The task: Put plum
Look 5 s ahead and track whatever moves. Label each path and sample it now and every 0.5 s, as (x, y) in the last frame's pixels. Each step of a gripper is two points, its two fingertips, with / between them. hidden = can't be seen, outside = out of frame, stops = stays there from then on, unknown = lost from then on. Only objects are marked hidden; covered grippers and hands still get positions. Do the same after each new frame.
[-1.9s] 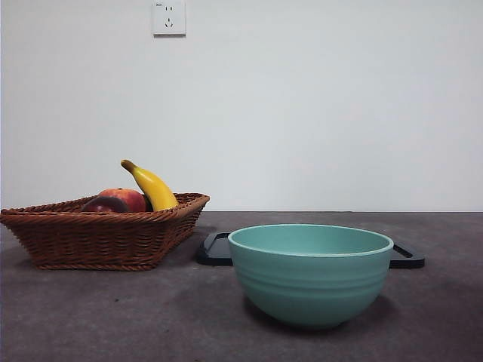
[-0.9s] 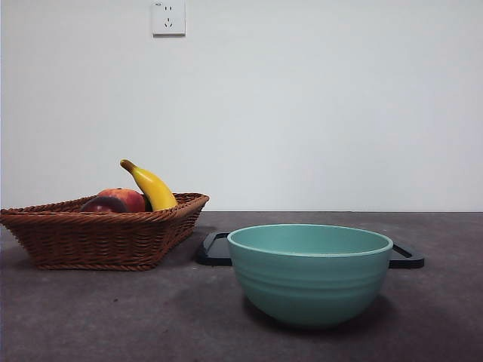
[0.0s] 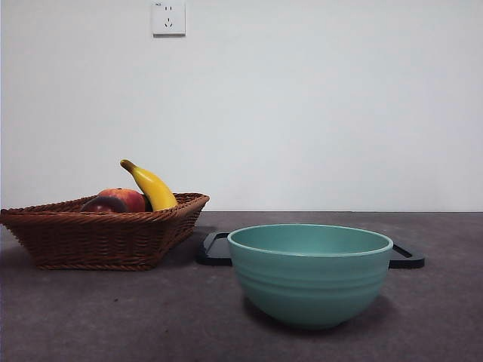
dark red plum: (104, 216) (104, 216) (104, 216) (104, 216) (104, 216) (104, 216) (104, 216) (103, 216) (120, 161) (185, 60) (285, 159)
left gripper: outside outside outside outside outside (62, 157)/(123, 141) (76, 211)/(133, 203) (81, 216)/(129, 211) (99, 167)/(141, 160) (164, 78)/(206, 50) (256, 169)/(310, 151)

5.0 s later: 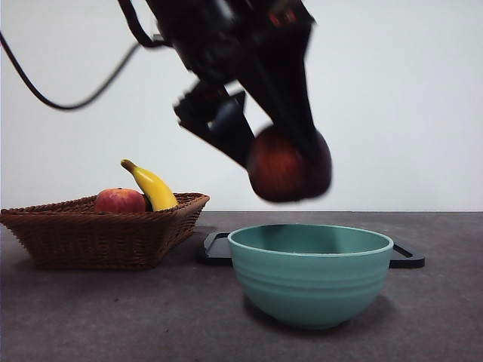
dark red plum: (289, 164) (311, 236) (305, 254) (304, 261) (305, 261) (305, 261) (305, 261) (305, 261) (305, 261) (309, 260) (286, 170)
teal bowl: (310, 275) (310, 275) (308, 275) (308, 275) (309, 275) (309, 275) (309, 275) (309, 275) (309, 275) (314, 275) (286, 181)
left gripper: (260, 173)/(315, 156) (284, 241)/(337, 249) (281, 252)/(337, 262) (268, 176)/(322, 169) (183, 57)/(232, 43) outside outside outside outside outside outside
right gripper: outside outside outside outside outside outside outside (398, 98)/(447, 145) (343, 221)/(389, 237) (348, 252)/(365, 249) (325, 163)/(340, 167)

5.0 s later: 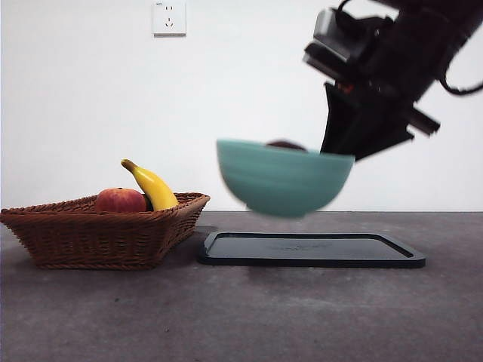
dark red plum: (285, 166) (296, 178) (296, 217) stops
teal bowl: (285, 177) (295, 186) (296, 227) stops
left gripper: outside outside outside outside outside outside outside outside (223, 54)/(261, 10) (258, 133)/(295, 111) (278, 201)/(314, 196)
right gripper: (324, 159)/(339, 164) (327, 171)/(337, 172) (327, 209)/(338, 210) (331, 132)/(350, 138) outside outside (445, 0)/(464, 23) stops

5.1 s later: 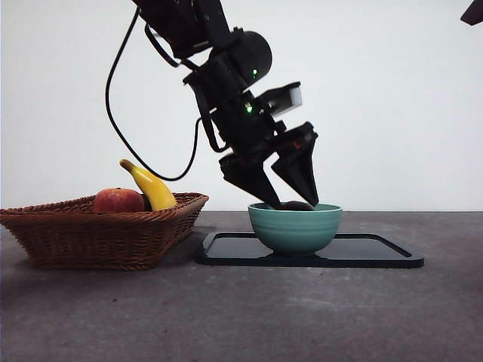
dark red plum: (296, 218) (296, 218) (296, 215) (301, 145) (192, 36) (124, 37) (109, 142) (97, 212) (95, 217) stops
left gripper: (280, 209)/(316, 205) (284, 216)/(316, 216) (288, 214)/(314, 214) (292, 144)/(321, 143) outside (88, 49)/(127, 41) (90, 133)/(126, 131) (86, 206)/(123, 210) (80, 212)/(122, 216) (81, 132)/(122, 125) (43, 48)/(78, 28)
right gripper: (443, 0)/(462, 21) (443, 0)/(462, 21) (443, 0)/(462, 21) (443, 0)/(462, 21) (439, 0)/(458, 19) (438, 0)/(457, 18) (438, 0)/(457, 18) (434, 0)/(453, 15) (432, 0)/(451, 15) (432, 0)/(451, 15) (426, 0)/(447, 12)

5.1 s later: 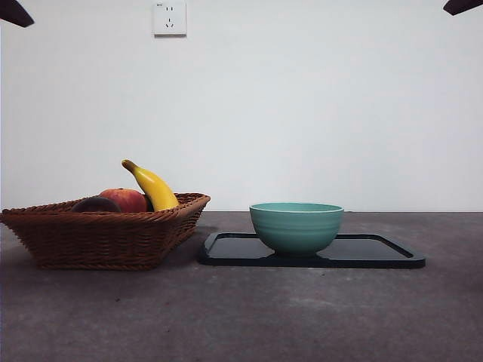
teal bowl: (296, 228) (296, 228) (296, 228) (296, 228) (296, 228) (297, 228) (301, 207) (312, 122) (327, 133) (314, 260) (310, 273)
right gripper: (424, 0)/(445, 11) (423, 1)/(445, 12) (371, 45)/(406, 71) (328, 149)/(361, 161) (325, 207)/(352, 215) (334, 211)/(342, 213) (336, 189)/(344, 190) (351, 101)/(361, 104) (371, 101)/(385, 105) (354, 221)/(366, 220) (350, 233)/(364, 232)

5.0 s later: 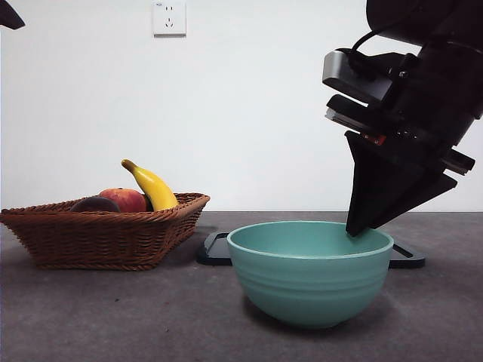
right gripper: (351, 235)/(364, 232) (340, 203)/(364, 210) (374, 18)/(396, 33) (445, 0)/(469, 4) (445, 0)/(469, 4) outside outside outside outside outside outside

